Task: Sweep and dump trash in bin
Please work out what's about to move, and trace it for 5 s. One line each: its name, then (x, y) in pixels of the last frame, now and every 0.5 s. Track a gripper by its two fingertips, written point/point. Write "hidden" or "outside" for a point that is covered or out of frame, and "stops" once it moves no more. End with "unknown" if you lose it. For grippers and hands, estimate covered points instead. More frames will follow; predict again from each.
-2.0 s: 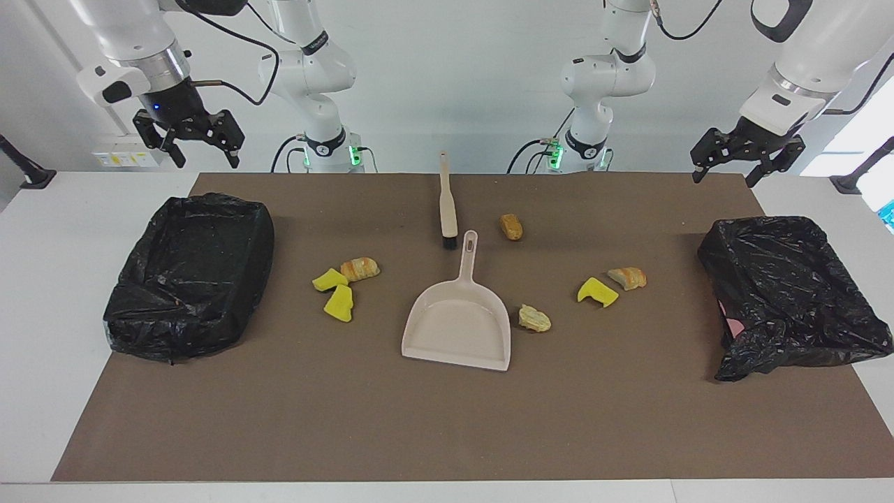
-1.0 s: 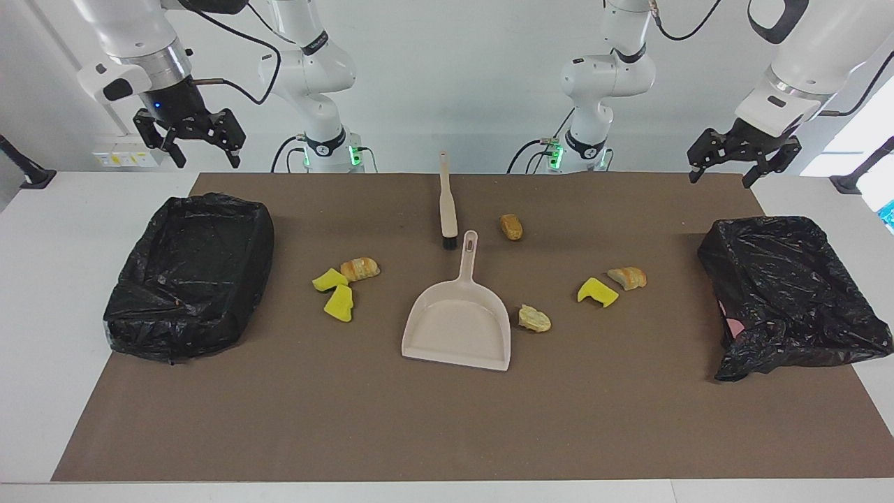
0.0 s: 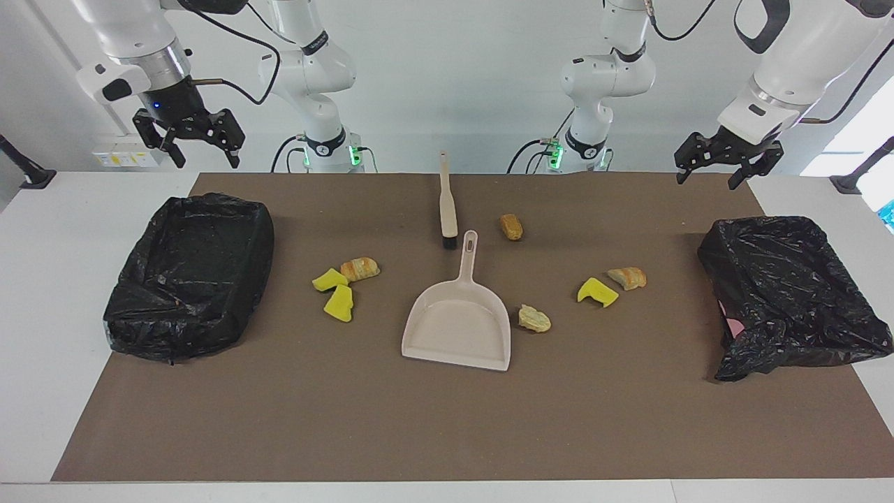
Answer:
beige hand brush: (447, 207) (447, 207) (447, 207) (447, 207) (447, 207) (447, 207) (447, 207) (447, 207) (445, 207) (472, 194) (525, 204)
robot's left gripper: (682, 181)/(731, 185) (630, 198)/(676, 204) (581, 206)/(624, 211) (531, 206)/(571, 210) (477, 195)/(513, 198) (442, 178)/(475, 183) (429, 176)/(461, 181) (435, 186)/(452, 189) (442, 185)/(451, 186) (465, 170)/(474, 169) (508, 173)/(518, 170)

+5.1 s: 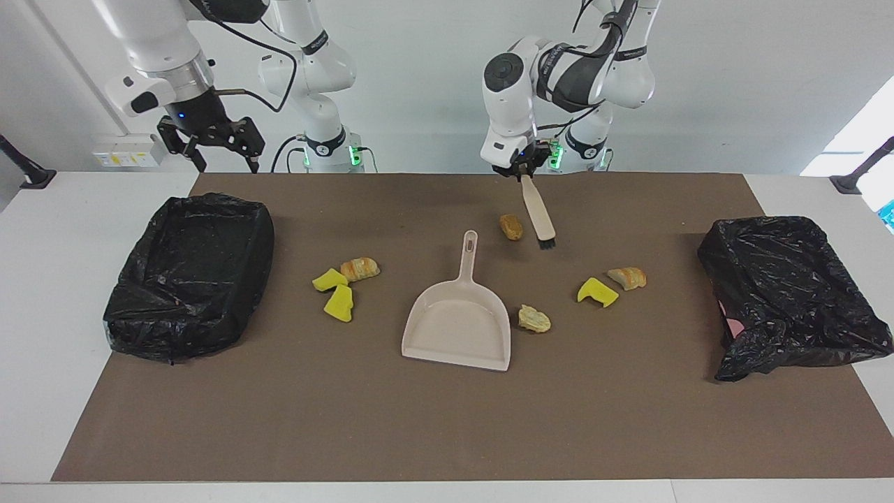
beige hand brush: (535, 207) (609, 237) (649, 254) (658, 263) (628, 266) (582, 262) (563, 264) (580, 282) (572, 303) (543, 286) (527, 264)
beige dustpan: (458, 317) (458, 317) (458, 317) (458, 317) (462, 317) (455, 305) (438, 282) (437, 265) (449, 264) (458, 261) (457, 263)
pale bread piece: (534, 319) (534, 319) (534, 319) (534, 319) (534, 319) (534, 319) (534, 319) (534, 319) (534, 319) (509, 309) (492, 298)
notched yellow sponge piece: (598, 291) (598, 291) (598, 291) (598, 291) (589, 292) (556, 288) (527, 281) (526, 282) (525, 282) (521, 280) (503, 261)
striped croissant piece: (627, 278) (627, 278) (627, 278) (625, 278) (601, 276) (555, 269) (531, 262) (532, 263) (532, 263) (531, 261) (524, 253)
robot's left gripper: (518, 179)/(528, 176) (582, 210)/(592, 205) (628, 229)/(637, 225) (643, 237)/(653, 235) (616, 240)/(626, 240) (577, 234)/(588, 236) (558, 232)/(568, 234) (577, 251)/(587, 253) (576, 274)/(586, 277) (558, 256)/(567, 261) (545, 239)/(553, 244)
robot's right gripper: (205, 169)/(254, 171) (327, 215)/(372, 219) (428, 250)/(467, 255) (445, 253)/(483, 257) (452, 258)/(475, 260) (437, 258)/(450, 255) (379, 238)/(389, 229) (371, 251)/(374, 241) (392, 257)/(394, 247) (403, 253)/(405, 243) (401, 253)/(403, 243)

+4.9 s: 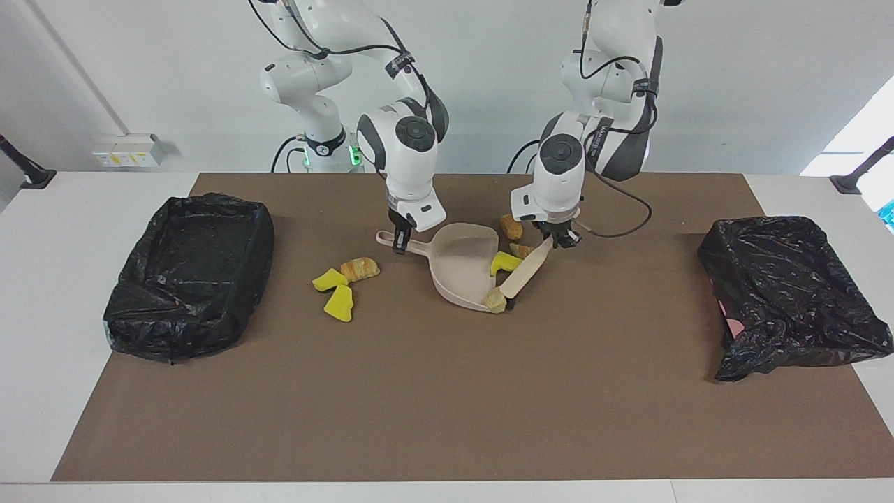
beige hand brush: (528, 267) (518, 243) (547, 240) (558, 224) (529, 220) (496, 221) (485, 221) (506, 229) (512, 230) (495, 217) (487, 213)
beige dustpan: (457, 263) (455, 263) (454, 253) (455, 240) (454, 238) (454, 238) (454, 238) (443, 239) (388, 229) (281, 222) (206, 222)
brown bread roll: (511, 226) (511, 226) (511, 226) (511, 226) (506, 225) (475, 229) (468, 235) (457, 240) (406, 231) (296, 225) (234, 234)
pale bread piece: (494, 299) (474, 286) (476, 274) (482, 257) (478, 253) (458, 250) (446, 247) (431, 247) (373, 239) (257, 226) (195, 225)
notched yellow sponge piece: (506, 263) (483, 247) (475, 235) (472, 220) (468, 218) (447, 220) (446, 222) (436, 223) (387, 209) (289, 198) (225, 201)
striped croissant piece: (524, 253) (522, 252) (521, 250) (521, 250) (515, 250) (483, 253) (472, 257) (454, 260) (398, 254) (277, 248) (208, 251)
robot's left gripper: (548, 241)/(556, 247) (537, 222)/(545, 228) (548, 211)/(558, 213) (545, 197)/(555, 195) (511, 198)/(520, 196) (475, 200)/(484, 200) (461, 196)/(470, 196) (493, 204)/(502, 202) (499, 207)/(508, 205) (475, 196)/(484, 195) (473, 193)/(482, 192)
robot's right gripper: (401, 253)/(403, 243) (401, 253)/(403, 243) (397, 254)/(398, 244) (402, 248)/(400, 238) (401, 247)/(399, 237) (401, 247)/(399, 237) (401, 247)/(399, 237) (392, 247)/(391, 237) (333, 230)/(334, 219) (203, 203)/(211, 192) (94, 182)/(105, 172)

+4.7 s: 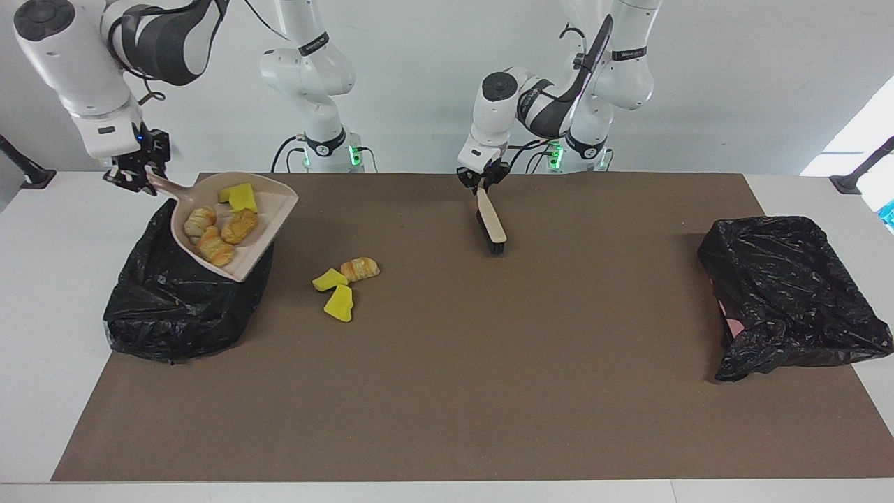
beige dustpan: (226, 221) (189, 224) (155, 226) (141, 221) (138, 209) (192, 228) (303, 267) (414, 306) (483, 340) (506, 352) (508, 355)
brown bread roll: (240, 225) (228, 242) (218, 257) (221, 259) (221, 260) hidden hidden (221, 260) stops
pale bread piece: (200, 221) (191, 228) (187, 235) (207, 237) (201, 244) hidden hidden (203, 243) stops
notched yellow sponge piece: (237, 197) (215, 205) (198, 212) (210, 209) (204, 215) hidden hidden (203, 217) stops
striped croissant piece: (215, 247) (202, 255) (193, 266) (212, 296) (205, 299) stops
robot's left gripper: (473, 193)/(482, 192) (470, 195)/(487, 192) (485, 216)/(517, 211) (523, 242)/(558, 238) (584, 247)/(623, 246) (635, 234)/(679, 236) (669, 205)/(715, 208) (680, 195)/(728, 197) stops
robot's right gripper: (148, 192)/(159, 181) (76, 188)/(87, 178) (69, 200)/(75, 188) (58, 198)/(62, 185) (35, 160)/(42, 149) (109, 185)/(121, 176) (250, 212)/(263, 206) (394, 245)/(408, 243) (480, 279)/(493, 279) (495, 293)/(508, 293) (479, 252)/(518, 249)

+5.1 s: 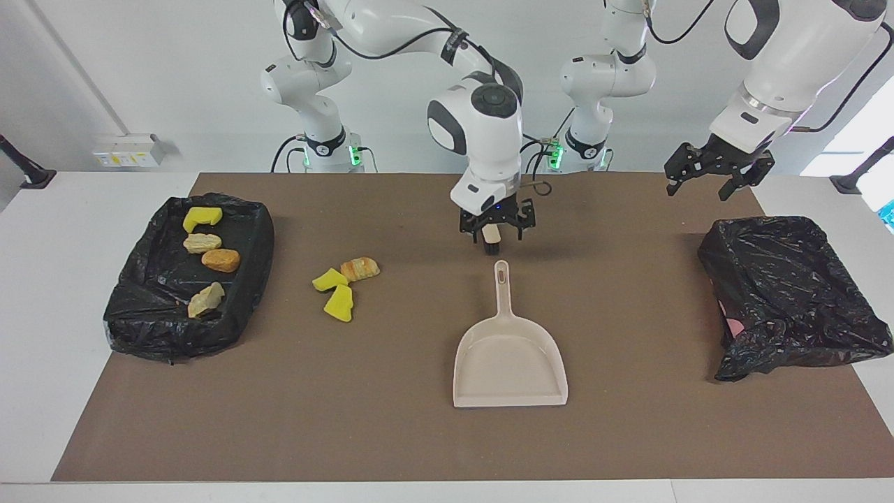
beige hand brush: (485, 211) (485, 211) (485, 211) (485, 211) (486, 211) (487, 211) (429, 217) (345, 245) (333, 262) (327, 272) (324, 256)
beige dustpan: (508, 355) (508, 355) (508, 355) (508, 355) (508, 355) (508, 355) (509, 355) (515, 357) (524, 343) (530, 328) (521, 311)
striped croissant piece: (359, 268) (359, 268) (359, 268) (359, 268) (359, 268) (359, 268) (359, 268) (359, 268) (362, 267) (368, 265) (377, 261)
small yellow sponge piece: (330, 279) (330, 279) (330, 279) (330, 279) (330, 279) (330, 279) (330, 279) (331, 280) (339, 280) (350, 280) (360, 279)
yellow sponge wedge: (339, 303) (339, 303) (339, 303) (339, 303) (339, 303) (339, 303) (339, 303) (340, 303) (345, 304) (353, 305) (365, 305)
robot's left gripper: (672, 193)/(720, 197) (622, 217)/(670, 226) (570, 242)/(615, 252) (516, 276)/(558, 282) (492, 289)/(532, 293) (493, 294)/(527, 296) (501, 296)/(517, 297) (509, 299)/(522, 300) (536, 283)/(550, 285) (561, 272)/(573, 279) (572, 273)/(579, 284)
robot's right gripper: (476, 237)/(516, 234) (459, 181)/(495, 176) (458, 179)/(490, 173) (458, 178)/(488, 172) (469, 182)/(480, 180) (473, 185)/(481, 183) (419, 181)/(429, 180) (339, 207)/(350, 208) (295, 223)/(306, 223) (332, 236)/(343, 235) (315, 210)/(325, 210)

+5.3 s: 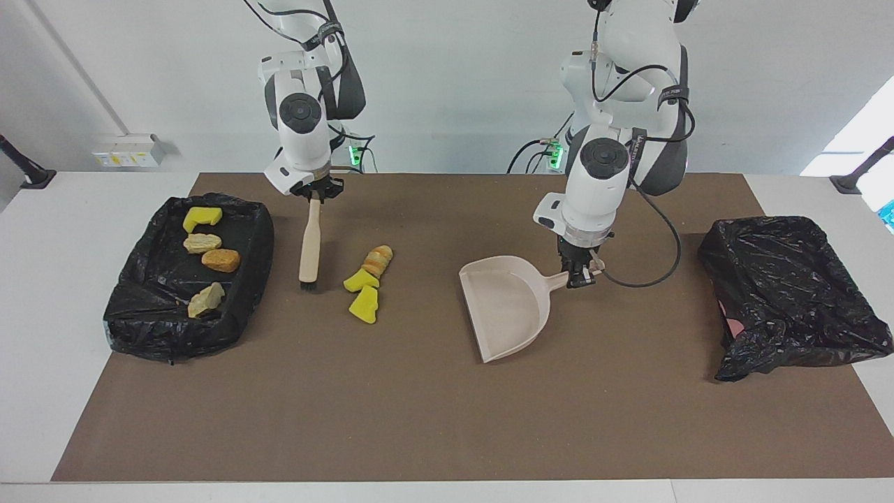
beige hand brush: (310, 242) (349, 243) (419, 238) (419, 233) (367, 254) (373, 272) (413, 246) (402, 208) (417, 184) (438, 198) (441, 198)
beige dustpan: (511, 300) (481, 278) (474, 277) (472, 277) (471, 277) (472, 275) (472, 276) (484, 286) (522, 294) (590, 287) (647, 281)
striped croissant piece: (377, 261) (377, 261) (431, 256) (465, 255) (462, 259) (460, 257) (461, 257) (473, 266) (507, 272) (571, 262) (626, 254)
small yellow sponge piece: (360, 279) (365, 281) (435, 293) (454, 298) (457, 297) (469, 294) (482, 294) (498, 305) (538, 315) (608, 311) (666, 306)
yellow sponge wedge: (365, 305) (365, 305) (387, 303) (387, 303) (387, 303) (415, 292) (458, 278) (476, 286) (513, 294) (579, 285) (636, 277)
robot's left gripper: (565, 275)/(570, 286) (532, 260)/(534, 271) (523, 260)/(526, 270) (522, 261)/(525, 271) (522, 258)/(526, 267) (520, 248)/(524, 257) (519, 249)/(524, 258) (534, 260)/(539, 269) (569, 266)/(575, 276) (655, 258)/(664, 270) (744, 250)/(754, 262)
robot's right gripper: (313, 201)/(323, 201) (351, 205)/(360, 205) (417, 201)/(426, 199) (439, 184)/(448, 182) (339, 213)/(350, 212) (355, 238)/(365, 236) (417, 209)/(426, 205) (388, 161)/(398, 160) (415, 151)/(424, 151) (438, 164)/(447, 164) (436, 170)/(445, 170)

